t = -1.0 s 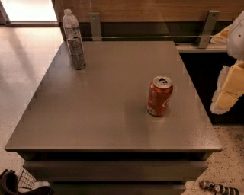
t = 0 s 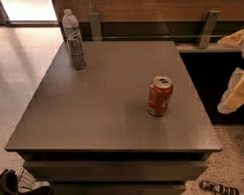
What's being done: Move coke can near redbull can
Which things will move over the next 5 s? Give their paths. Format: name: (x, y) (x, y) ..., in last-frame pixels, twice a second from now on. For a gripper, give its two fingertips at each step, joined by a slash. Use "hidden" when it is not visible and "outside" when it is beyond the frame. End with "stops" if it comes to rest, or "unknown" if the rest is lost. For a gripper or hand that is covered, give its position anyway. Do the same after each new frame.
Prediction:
red coke can: (160, 96) (160, 96) (160, 96) (160, 96) (160, 96) (160, 96) (159, 96) (159, 96) (159, 96) (156, 92) (148, 80)
robot gripper: (218, 42)/(220, 110) (204, 47)/(207, 110) (190, 52)/(194, 110) (179, 58)/(181, 113) (169, 64)/(170, 116) (163, 67)/(166, 118) (159, 71)/(160, 113) (155, 75)/(155, 106) (151, 80)/(149, 99) (148, 76)/(146, 94) (140, 64)/(138, 80)

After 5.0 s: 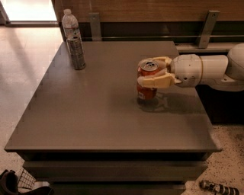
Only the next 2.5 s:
red coke can: (148, 80) (131, 62) (111, 50) (104, 52) (101, 55) (100, 56)
robot gripper: (140, 64)/(138, 80) (123, 47)/(120, 61) (103, 37)/(100, 48) (95, 39)/(93, 50) (93, 43)/(91, 53) (92, 43)/(90, 53)

